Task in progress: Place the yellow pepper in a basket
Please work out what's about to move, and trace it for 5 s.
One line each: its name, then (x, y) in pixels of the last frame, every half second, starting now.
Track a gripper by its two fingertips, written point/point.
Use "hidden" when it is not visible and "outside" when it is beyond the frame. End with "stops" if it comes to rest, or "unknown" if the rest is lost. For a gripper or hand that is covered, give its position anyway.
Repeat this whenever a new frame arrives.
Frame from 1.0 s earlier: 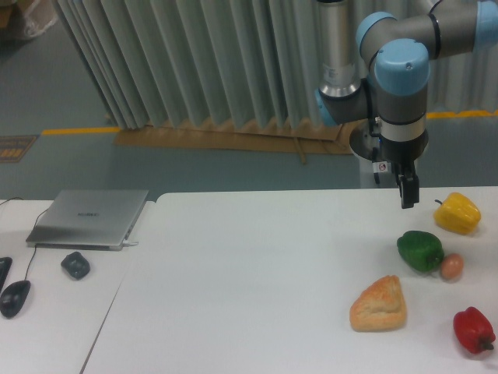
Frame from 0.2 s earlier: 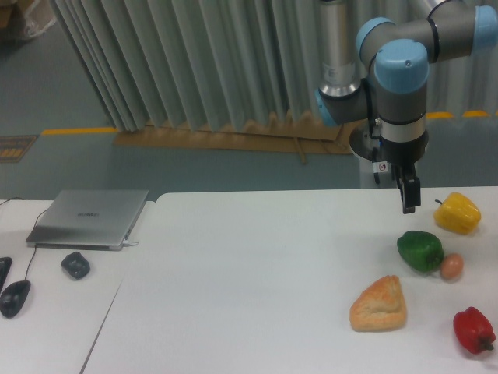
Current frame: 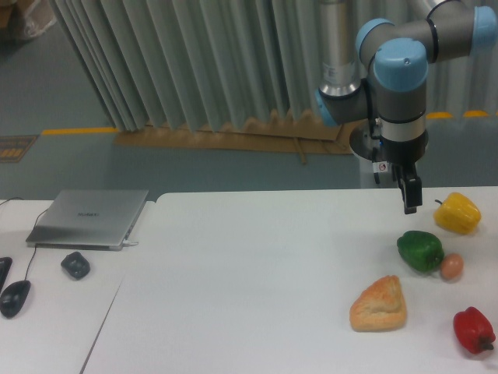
gripper: (409, 209)/(398, 180) (415, 214)/(395, 186) (420, 222)/(410, 191) (419, 222)/(422, 190) (462, 212)/(470, 178) (459, 215)/(469, 181) (450, 229)/(461, 197) (461, 223)/(473, 192) (456, 220)/(468, 189) (454, 222)/(465, 191) (459, 221)/(466, 196)

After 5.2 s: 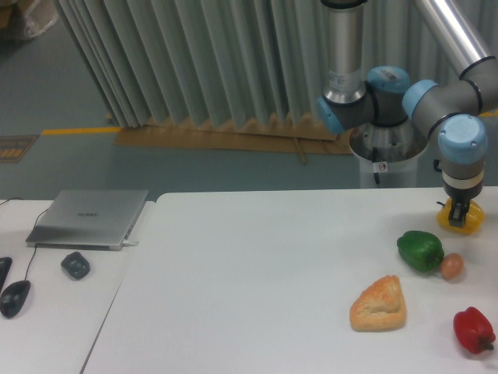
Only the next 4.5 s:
yellow bell pepper: (461, 215) (466, 207) (475, 209) hidden hidden hidden hidden hidden hidden hidden
gripper: (460, 220)/(466, 198) (468, 210)/(471, 189) (481, 212)/(476, 192) outside outside outside outside outside outside outside

